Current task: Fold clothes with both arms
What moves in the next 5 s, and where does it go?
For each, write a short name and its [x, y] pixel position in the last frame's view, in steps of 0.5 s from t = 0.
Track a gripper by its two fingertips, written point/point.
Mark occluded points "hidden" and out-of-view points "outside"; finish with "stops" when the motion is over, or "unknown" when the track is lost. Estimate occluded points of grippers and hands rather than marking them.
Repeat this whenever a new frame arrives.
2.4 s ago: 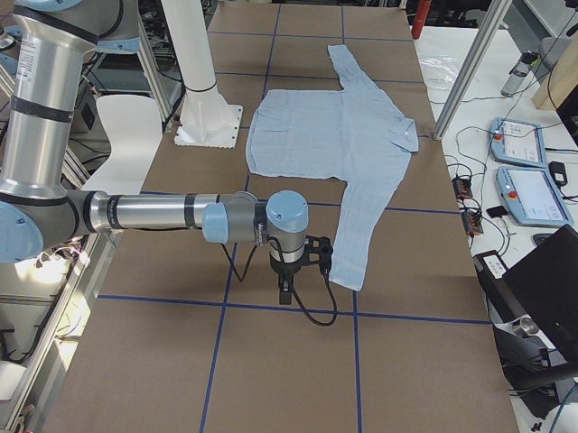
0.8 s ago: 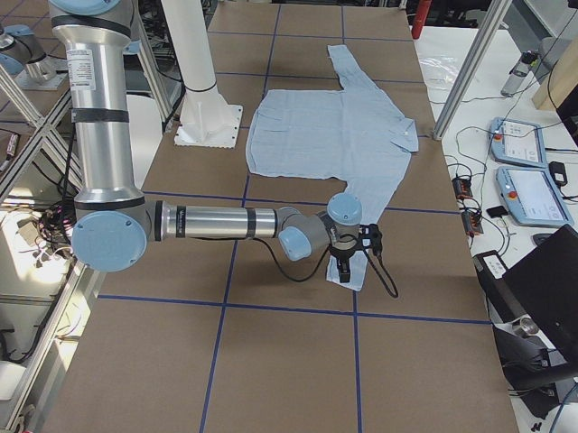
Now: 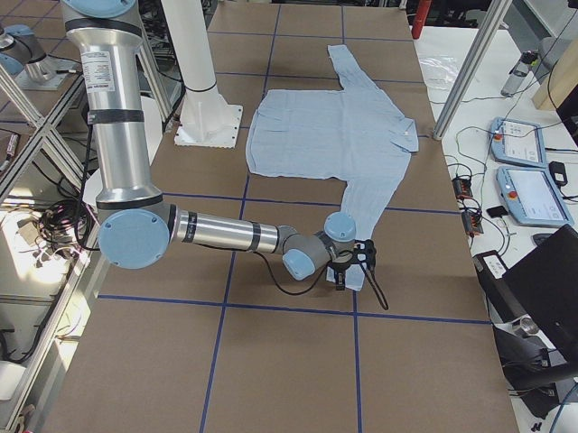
light blue shirt: [339, 144] [339, 144] [338, 142] [337, 139] [336, 135] [335, 133] stops
robot's right gripper: [338, 264]/[339, 287] [339, 270]/[339, 273] [347, 251]/[347, 252] [369, 193]/[369, 193] [363, 141]/[363, 141] [352, 113]/[352, 114] [346, 101]/[346, 102] [340, 96]/[343, 101] [337, 87]/[343, 99] [341, 99]/[347, 112] [359, 118]/[363, 133]

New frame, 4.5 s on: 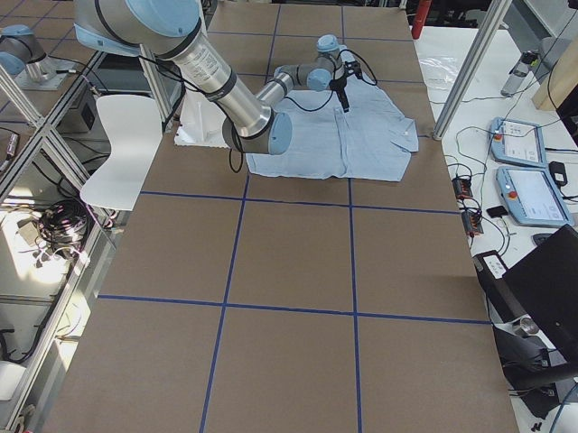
robot's left gripper: outside outside/[333, 1] [339, 9]/[336, 15] [341, 19]/[339, 25] [341, 32]/[340, 38] [335, 43]/[335, 48] [333, 46]/[332, 51] [332, 48]/[332, 51] [331, 47]/[330, 47] [341, 46]/[341, 46] [352, 75]/[352, 75]
robot's right gripper: [341, 99]/[347, 112] [359, 117]/[363, 133] [368, 152]/[376, 170] [362, 177]/[371, 198] stops

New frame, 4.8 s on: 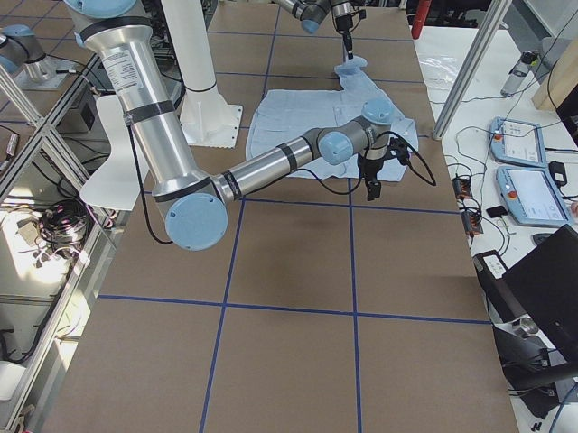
robot's left gripper: [350, 58]/[350, 58] [351, 85]/[351, 85] [349, 105]/[349, 105] [335, 126]/[335, 126] [321, 134]/[323, 137] [312, 127]/[313, 132] [301, 95]/[299, 102] [291, 78]/[290, 85] [281, 82]/[280, 91] [275, 90]/[275, 96] [273, 92]/[273, 97]
robot's right gripper: [362, 178]/[370, 199] [362, 179]/[370, 199] [362, 178]/[370, 199] [362, 179]/[369, 200] [362, 179]/[369, 200] [353, 167]/[357, 187] [308, 148]/[307, 166] [276, 141]/[273, 158] stops

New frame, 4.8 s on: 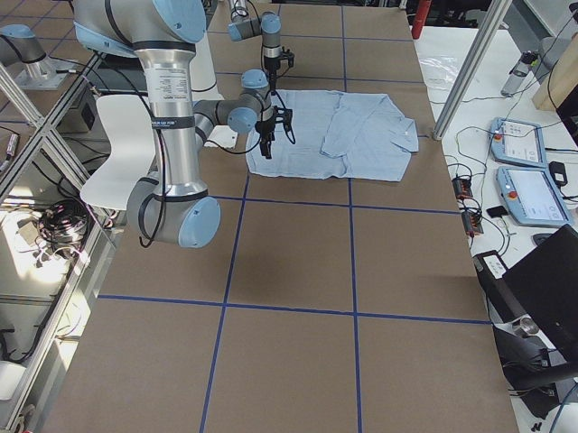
robot's left gripper: [274, 91]/[274, 96] [272, 94]/[272, 94] [272, 93]/[272, 94] [273, 93]/[273, 93] [273, 93]/[273, 93] [273, 93]/[273, 93] [273, 93]/[273, 93] [272, 91]/[272, 91] [255, 68]/[255, 68] [249, 56]/[249, 56] [293, 57]/[293, 57]
robot's right gripper: [272, 142]/[269, 158] [272, 144]/[269, 161] [269, 151]/[267, 168] [265, 162]/[263, 178] [263, 165]/[262, 178] [259, 167]/[258, 179] [257, 171]/[257, 178] [256, 170]/[256, 170] [241, 150]/[241, 150] [240, 126]/[240, 126] [283, 116]/[283, 116]

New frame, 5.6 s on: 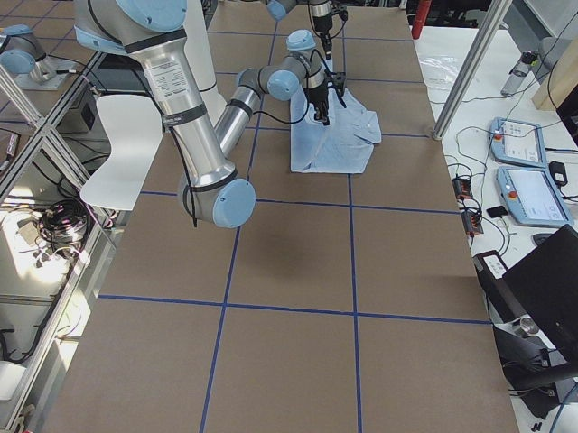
robot's left gripper: [329, 60]/[329, 60] [343, 74]/[343, 74] [346, 80]/[346, 81] [345, 81]/[345, 84] [329, 75]/[330, 83] [304, 80]/[304, 88] [296, 83]/[296, 92] [297, 85]/[296, 94] [295, 91]/[295, 93] [295, 86]/[295, 86] [316, 68]/[316, 68]
robot's right gripper: [327, 125]/[327, 125] [347, 147]/[347, 147] [354, 161]/[354, 161] [354, 157]/[354, 161] [351, 145]/[350, 161] stops

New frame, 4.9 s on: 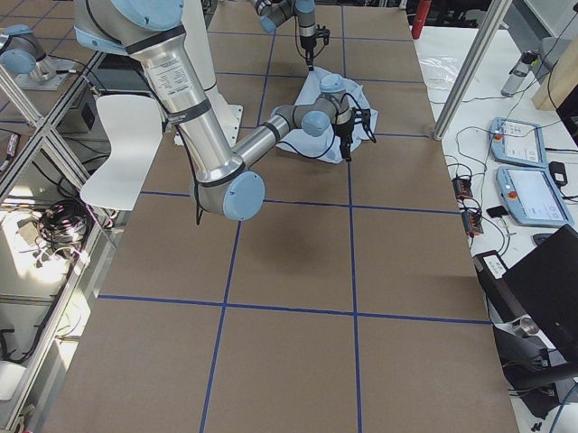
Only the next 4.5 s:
light blue shirt: [328, 119] [337, 111] [344, 105] [348, 105] [351, 105] [351, 105] [351, 105] [351, 105] [348, 114] [344, 123]
robot's left gripper: [311, 71]/[311, 71] [350, 65]/[350, 65] [380, 72]/[380, 72] [379, 66]/[378, 71] [371, 59]/[369, 68] stops
robot's right gripper: [350, 144]/[349, 161] [349, 140]/[348, 157] [346, 131]/[345, 148] [347, 122]/[345, 138] [352, 116]/[345, 130] [350, 121]/[344, 133] [349, 124]/[344, 134] [346, 125]/[344, 131] [343, 126]/[342, 126] [330, 145]/[330, 145]

